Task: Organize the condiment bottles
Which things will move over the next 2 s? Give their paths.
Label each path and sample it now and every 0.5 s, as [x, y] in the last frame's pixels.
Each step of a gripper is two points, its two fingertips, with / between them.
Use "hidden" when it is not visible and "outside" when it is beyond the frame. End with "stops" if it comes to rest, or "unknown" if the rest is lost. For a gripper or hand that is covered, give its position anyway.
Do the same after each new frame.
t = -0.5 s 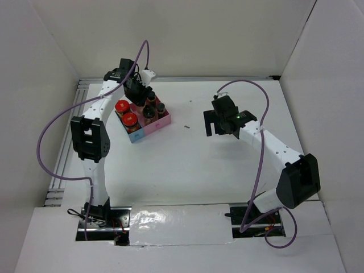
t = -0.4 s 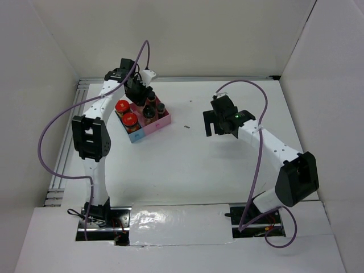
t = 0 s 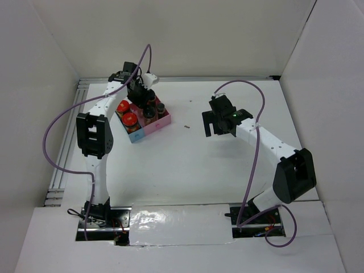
robot's left gripper: [138, 102]/[145, 108] [134, 97]/[146, 107] [103, 66]/[121, 75] [77, 131]/[94, 128] [82, 131]/[98, 129]
robot's right gripper: [210, 132]/[229, 129] [209, 129]/[228, 126] [223, 119]/[243, 120] [240, 125]/[259, 132] [237, 124]/[255, 132]

